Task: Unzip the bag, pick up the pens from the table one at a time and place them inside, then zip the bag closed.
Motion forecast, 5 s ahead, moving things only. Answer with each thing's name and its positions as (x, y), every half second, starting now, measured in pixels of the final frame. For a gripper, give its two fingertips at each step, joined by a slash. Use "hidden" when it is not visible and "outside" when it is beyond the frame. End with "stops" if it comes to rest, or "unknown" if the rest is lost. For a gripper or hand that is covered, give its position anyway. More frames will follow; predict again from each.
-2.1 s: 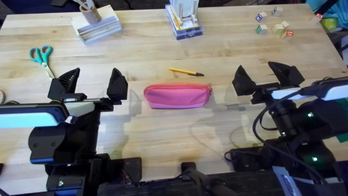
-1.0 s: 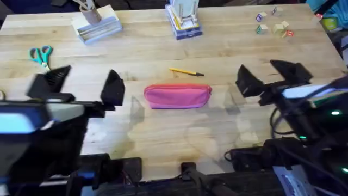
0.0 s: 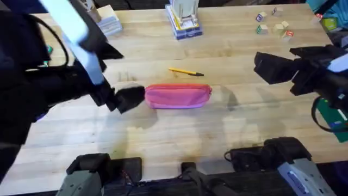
robot's left gripper: (124, 55)/(144, 83) (144, 70)/(150, 99) (150, 75)/(154, 100) (154, 77)/(157, 101) (156, 89)/(156, 89) stops
robot's right gripper: (260, 51)/(293, 47) (260, 51)/(293, 47) (260, 51)/(293, 47) (260, 51)/(293, 47) (259, 51)/(292, 47) (238, 67)/(263, 62) (211, 91)/(225, 81) (208, 92)/(220, 85) (205, 92)/(217, 86) (205, 89)/(207, 88) (208, 90)/(208, 90)

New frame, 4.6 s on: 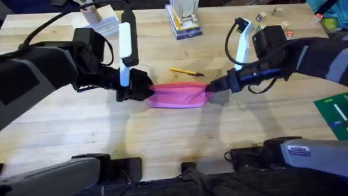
pink zippered pencil bag: (178, 95) (181, 94) (180, 92) (174, 89) (167, 86) (170, 87) (175, 89) (178, 90) stops
robot's left gripper: (156, 88)/(156, 89) (156, 88)/(156, 88) (159, 88)/(159, 88) (151, 89)/(151, 89) (148, 90)/(148, 90) (156, 88)/(156, 88) stops
robot's right gripper: (205, 89)/(206, 89) (209, 89)/(209, 89) (215, 77)/(215, 77) (185, 68)/(185, 68) (162, 72)/(162, 72) (189, 63)/(206, 53) (222, 47)/(241, 43) (224, 75)/(237, 51) (227, 78)/(233, 50) (226, 80)/(227, 52) (218, 84)/(217, 62)

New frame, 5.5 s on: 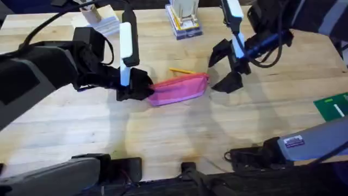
robot's left gripper: (156, 88)/(156, 88) (156, 88)/(156, 88) (156, 88)/(156, 88) (156, 88)/(156, 88) (156, 88)/(156, 88) (155, 87)/(155, 87) (155, 87)/(155, 87) (155, 86)/(155, 88) (154, 74)/(157, 98) (148, 60)/(152, 91) (128, 63)/(139, 96)
robot's right gripper: (211, 87)/(208, 66) (207, 85)/(205, 70) (206, 78)/(206, 77) (208, 77)/(208, 77) (186, 77)/(186, 77) (156, 82)/(156, 82) (152, 92)/(148, 79) (171, 94)/(165, 62) (190, 88)/(186, 54) (190, 85)/(187, 55) (184, 74)/(184, 74)

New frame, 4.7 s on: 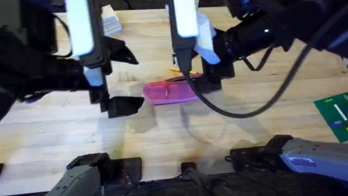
robot's left gripper: (139, 63)/(146, 95) (128, 63)/(138, 96) stops
robot's right gripper: (188, 83)/(186, 62) (181, 78)/(181, 78) (176, 77)/(176, 77) (178, 86)/(178, 86) (178, 95)/(176, 83) (179, 100)/(175, 77) (179, 96)/(177, 71) (183, 68)/(191, 42) (191, 57)/(202, 38) (174, 61)/(187, 46) (176, 71)/(187, 57)

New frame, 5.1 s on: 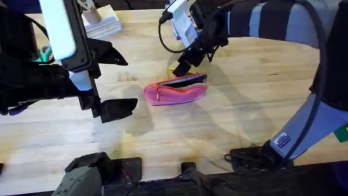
yellow pen with black cap: (186, 72) (186, 72) (186, 72) (186, 72) (188, 67) (190, 65) (196, 62) (206, 57) (210, 57) (204, 73) (197, 88)
robot's right gripper: (177, 73)/(188, 58) (179, 77)/(186, 60) (180, 77)/(187, 59) (180, 77)/(188, 59) (184, 67)/(184, 67) (186, 64)/(186, 64) (190, 60)/(190, 60) (198, 50)/(198, 50) (209, 55)/(209, 55) (202, 75)/(202, 74) (197, 90)/(197, 90)

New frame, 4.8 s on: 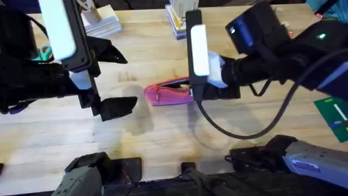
yellow pen with black cap: (200, 88) (193, 88) (189, 87) hidden hidden hidden hidden (178, 82) (178, 82) (178, 82) hidden
robot's left gripper: (127, 61)/(138, 94) (127, 61)/(138, 94) (127, 61)/(138, 94) (127, 61)/(138, 94) (127, 61)/(138, 94) (127, 61)/(138, 94) (127, 61)/(138, 94) (125, 63)/(135, 95) (127, 73)/(134, 100) (125, 74)/(130, 98) (127, 74)/(132, 98)
robot's right gripper: (198, 89)/(198, 88) (195, 87)/(195, 87) (198, 83)/(198, 83) (190, 84)/(190, 83) (175, 85)/(174, 84) (174, 94)/(168, 68) (175, 86)/(172, 57) (188, 88)/(201, 57) (178, 93)/(197, 70) (175, 91)/(197, 76) (165, 91)/(188, 89)

